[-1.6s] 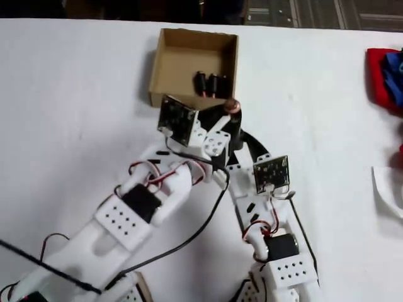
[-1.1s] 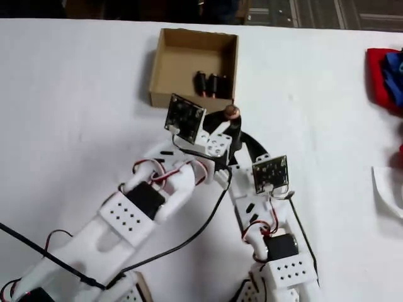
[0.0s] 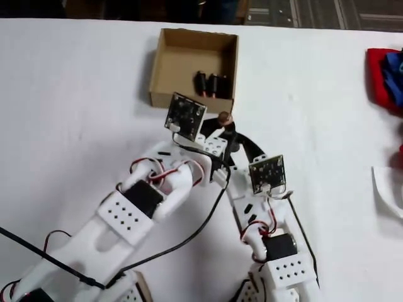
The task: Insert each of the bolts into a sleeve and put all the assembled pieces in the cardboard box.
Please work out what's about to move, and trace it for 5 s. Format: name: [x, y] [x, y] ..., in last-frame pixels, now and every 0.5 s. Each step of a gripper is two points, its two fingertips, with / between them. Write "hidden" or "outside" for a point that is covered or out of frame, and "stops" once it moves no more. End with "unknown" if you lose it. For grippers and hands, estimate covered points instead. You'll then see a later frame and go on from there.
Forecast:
copper bolt: [230, 135] [234, 140] [241, 145] [255, 140] [259, 100] [244, 53] [211, 53] [195, 61] [192, 75] hidden hidden
black sleeve: [233, 142] [235, 142] [240, 143] [255, 140] [258, 101] [243, 54] [210, 52] hidden hidden hidden hidden
left gripper: [220, 120]/[234, 123] [211, 115]/[227, 120] [178, 109]/[197, 112] [81, 107]/[98, 102] [83, 146]/[98, 140] [91, 170]/[107, 164] stops
right gripper: [227, 137]/[239, 134] [228, 137]/[241, 134] [233, 137]/[246, 135] [247, 133]/[262, 132] [251, 94]/[265, 93] [237, 51]/[250, 49] [204, 51]/[216, 48] [190, 59]/[201, 57] [187, 74]/[197, 72] [187, 77]/[202, 74] [186, 104]/[188, 86]

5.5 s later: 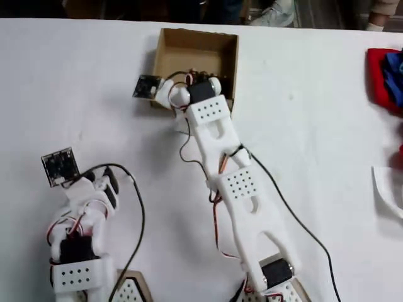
copper bolt: [227, 154] [227, 154] [227, 154] [227, 154] [227, 154] [227, 154] [227, 154] [227, 154] [227, 154] [228, 148] [230, 120]
left gripper: [92, 171]/[108, 166] [92, 171]/[108, 166] [92, 171]/[105, 167] [92, 171]/[103, 169] [107, 170]/[121, 169] [142, 166]/[168, 167] [158, 142]/[185, 144] [213, 130]/[234, 134] [224, 136]/[242, 141] [226, 135]/[237, 139] [228, 107]/[238, 110]
right gripper: [186, 119]/[188, 101] [185, 119]/[187, 108] [182, 115]/[186, 105] [180, 112]/[186, 102] [214, 106]/[223, 99] [304, 96]/[316, 95] [308, 150]/[320, 149] [328, 170]/[340, 172] [330, 175]/[342, 178] [327, 175]/[339, 178] [314, 175]/[326, 177]

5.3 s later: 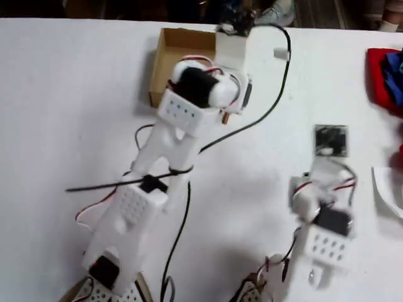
copper bolt: [231, 103] [220, 101] [221, 96] [238, 94] [248, 100] [247, 115] [246, 134] [248, 142] [249, 136] [225, 71] [193, 52]
black sleeve: hidden hidden [259, 151] [247, 144] [246, 145] [246, 145] hidden hidden [249, 132] [225, 71] [192, 50]
left gripper: [230, 90]/[239, 93] [217, 89]/[228, 92] [216, 86]/[228, 88] [232, 84]/[245, 86] [243, 90]/[255, 92] [242, 105]/[254, 107] [240, 123]/[261, 127] [209, 133]/[243, 140] [132, 141]/[163, 147] [105, 170]/[133, 171] [106, 176]/[135, 174]
right gripper: [306, 175]/[318, 177] [277, 162]/[291, 161] [252, 148]/[267, 145] [240, 139]/[254, 137] [239, 141]/[253, 138] [239, 141]/[253, 138] [241, 140]/[255, 138] [242, 137]/[257, 134] [241, 127]/[256, 125] [218, 67]/[232, 65] [186, 49]/[198, 47]

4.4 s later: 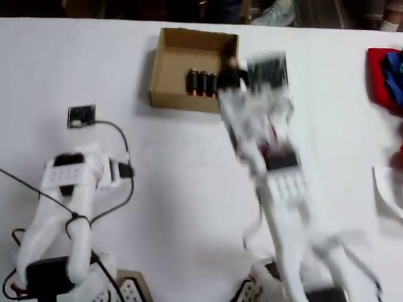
copper bolt: [232, 76] [198, 51] [176, 57] [179, 68] [181, 76] [180, 78] [180, 80] stops
black sleeve: [232, 77] [196, 48] [174, 55] [178, 66] [181, 73] [180, 76] [180, 78] stops
left gripper: [105, 168]/[132, 171] [106, 176]/[135, 174] [106, 176]/[135, 174] [106, 176]/[135, 174] [104, 176]/[135, 174] [98, 177]/[135, 176] [91, 178]/[135, 177] [95, 187]/[139, 187] [109, 205]/[147, 205] stops
right gripper: [225, 72]/[240, 70] [191, 48]/[202, 46] [169, 53]/[180, 51] [173, 65]/[184, 63] [188, 73]/[200, 71] [220, 75]/[235, 73] [251, 77]/[270, 75] [267, 122]/[285, 121] [259, 210]/[273, 211] [259, 209]/[271, 210] [258, 208]/[270, 209]

